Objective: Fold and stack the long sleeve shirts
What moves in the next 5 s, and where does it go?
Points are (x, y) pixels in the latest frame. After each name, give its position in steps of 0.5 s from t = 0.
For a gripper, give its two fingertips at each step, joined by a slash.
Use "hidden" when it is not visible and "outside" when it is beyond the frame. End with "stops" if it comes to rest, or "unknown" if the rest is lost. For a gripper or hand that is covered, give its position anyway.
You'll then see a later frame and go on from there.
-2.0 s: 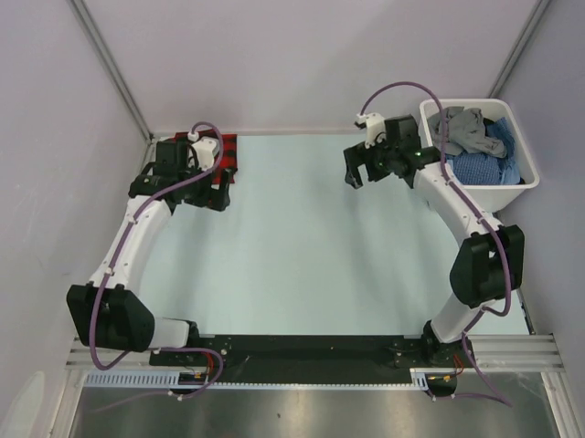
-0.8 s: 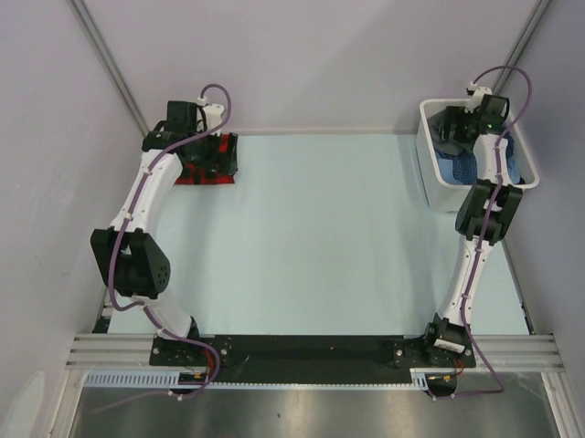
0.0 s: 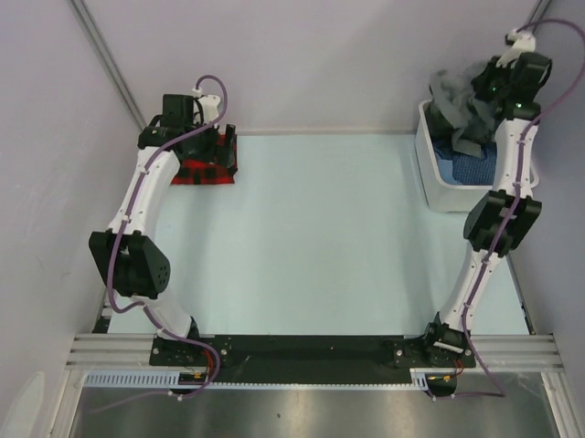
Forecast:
grey long sleeve shirt: (467, 108) (432, 51) (326, 139) (309, 205) (311, 219) (307, 216) (306, 206) (315, 205) (325, 217) stops
robot's left gripper: (204, 153)/(233, 160) (189, 151)/(218, 152) (175, 162)/(203, 161) (199, 211)/(222, 223) (209, 226)/(229, 235) (214, 214)/(214, 214) (188, 148)/(188, 148) (243, 121)/(243, 121) (273, 146)/(290, 153) (258, 201)/(272, 208) (281, 231)/(283, 232)
robot's right gripper: (475, 81)/(475, 81) outside (329, 54)/(338, 49) (339, 209)/(360, 194) (290, 231)/(304, 211) (304, 215)/(304, 215) (338, 160)/(338, 160) (361, 226)/(361, 226) (376, 226)/(387, 215) (351, 201)/(368, 192) (352, 204)/(352, 204)

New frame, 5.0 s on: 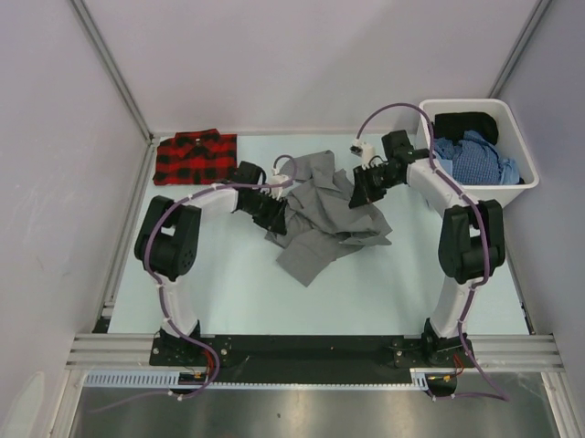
grey long sleeve shirt: (325, 217) (322, 217) (324, 230) (322, 226) (314, 205) (310, 180) (304, 105) (305, 97) (305, 160) (301, 176) (296, 192)
robot's left gripper: (279, 228)/(285, 232) (270, 220)/(270, 220) (246, 218)/(255, 236) (248, 244)/(252, 251) (226, 186)/(226, 186) (212, 158)/(212, 158) (198, 40)/(198, 40) (201, 82)/(201, 82) (219, 123)/(219, 123) (189, 37)/(189, 37) (208, 198)/(208, 198)
robot's right gripper: (351, 206)/(351, 206) (394, 201)/(394, 201) (400, 217)/(400, 217) (401, 215)/(401, 215) (408, 159)/(408, 159) (419, 136)/(419, 136) (416, 36)/(416, 36) (437, 48)/(437, 48) (414, 98)/(414, 98) (409, 40)/(409, 40) (402, 182)/(402, 182)

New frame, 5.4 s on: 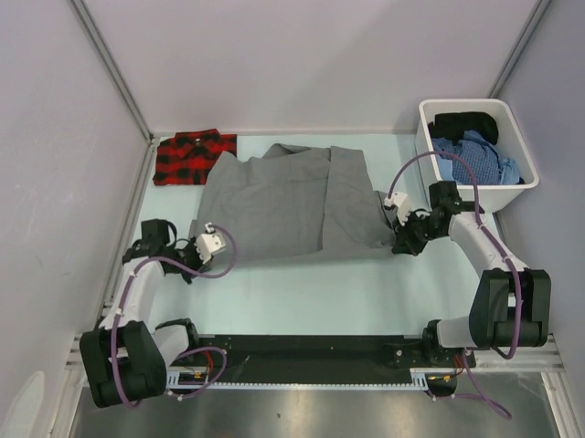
grey long sleeve shirt: (292, 206) (294, 224) stops
robot's left gripper: (210, 268)/(210, 268) (198, 278)/(205, 301) (195, 207)/(215, 223) (189, 193)/(212, 207) (188, 191)/(211, 207) (190, 190)/(213, 206) (187, 189)/(211, 205) (184, 191)/(208, 206) (188, 189)/(211, 204) (191, 191)/(214, 207) (194, 200)/(216, 217)
robot's right gripper: (394, 250)/(394, 250) (395, 281)/(403, 263) (371, 174)/(385, 172) (367, 169)/(377, 170) (363, 175)/(363, 175) (366, 159)/(375, 159) (367, 174)/(377, 175) (367, 174)/(367, 174) (366, 156)/(366, 156) (320, 254)/(320, 254) (299, 275)/(299, 275)

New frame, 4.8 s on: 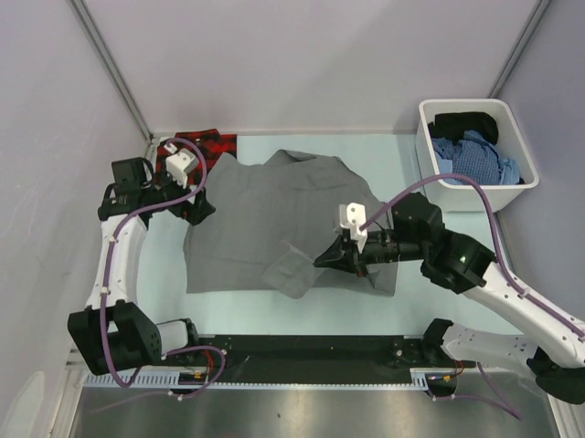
grey long sleeve shirt: (292, 226) (293, 231) (297, 239) (298, 239) (298, 240) (298, 240) (298, 240) (298, 240) (298, 239) (299, 237) (300, 252)
robot's left gripper: (192, 191)/(214, 208) (197, 211)/(218, 230) (200, 220)/(220, 241) (201, 223)/(220, 241) (201, 203)/(220, 215) (203, 168)/(223, 175) (214, 152)/(233, 160) (213, 152)/(233, 159) (219, 156)/(229, 159) (227, 155)/(227, 155) (212, 205)/(212, 205)
robot's right gripper: (314, 263)/(314, 263) (292, 308)/(292, 308) (298, 278)/(298, 278) (293, 306)/(293, 305) (325, 216)/(333, 196) (343, 161)/(356, 158) (338, 156)/(351, 155) (334, 157)/(346, 156) (336, 159)/(336, 159) (348, 149)/(348, 149) (354, 190)/(354, 190)

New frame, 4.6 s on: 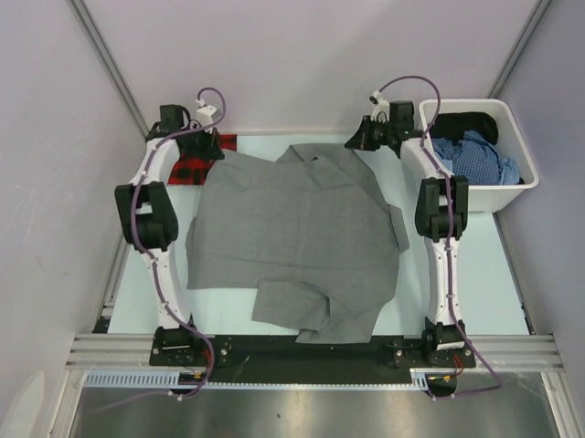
grey long sleeve shirt: (299, 236) (300, 255) stops
robot's left gripper: (224, 156)/(224, 156) (213, 225)/(213, 226) (208, 231)/(213, 242) (205, 224)/(213, 236) (205, 222)/(213, 234) (206, 226)/(214, 239) (220, 233)/(224, 249) (220, 239)/(221, 248) (223, 256)/(223, 267) (219, 173)/(234, 185) (222, 191)/(222, 191)
robot's right gripper: (346, 146)/(346, 146) (353, 213)/(356, 211) (312, 171)/(324, 164) (290, 197)/(303, 192) (281, 190)/(283, 192) (280, 181)/(280, 181) (287, 160)/(287, 160) (301, 147)/(301, 147) (313, 176)/(313, 176) (332, 182)/(333, 182) (348, 206)/(352, 199)

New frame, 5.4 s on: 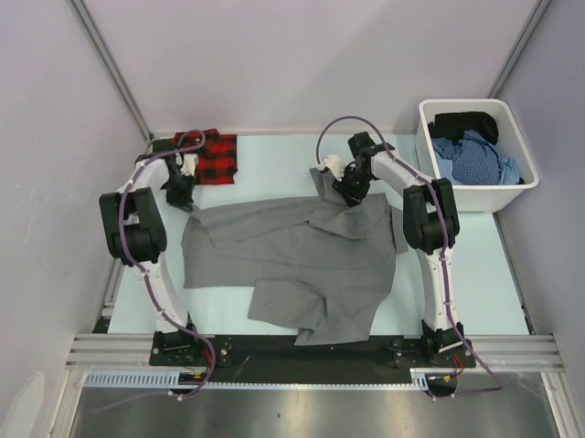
grey long sleeve shirt: (301, 257) (301, 257) (301, 257) (302, 250) (304, 240) (304, 240) (304, 240) (303, 237) (300, 233) stops
robot's left gripper: (191, 211)/(191, 211) (171, 194)/(187, 196) (219, 214)/(227, 231) (214, 187)/(219, 192) (214, 196)/(221, 208) (222, 214)/(227, 227) (223, 216)/(223, 216) (224, 141)/(224, 141) (211, 141)/(228, 151) (192, 125)/(217, 138) (195, 143)/(219, 155)
robot's right gripper: (351, 206)/(353, 200) (350, 206)/(351, 202) (350, 203)/(350, 203) (349, 180)/(350, 180) (346, 177)/(352, 169) (355, 188)/(362, 182) (364, 220)/(368, 215) (370, 226)/(373, 223) (360, 196)/(372, 188) (352, 187)/(363, 188) (353, 169)/(353, 169)

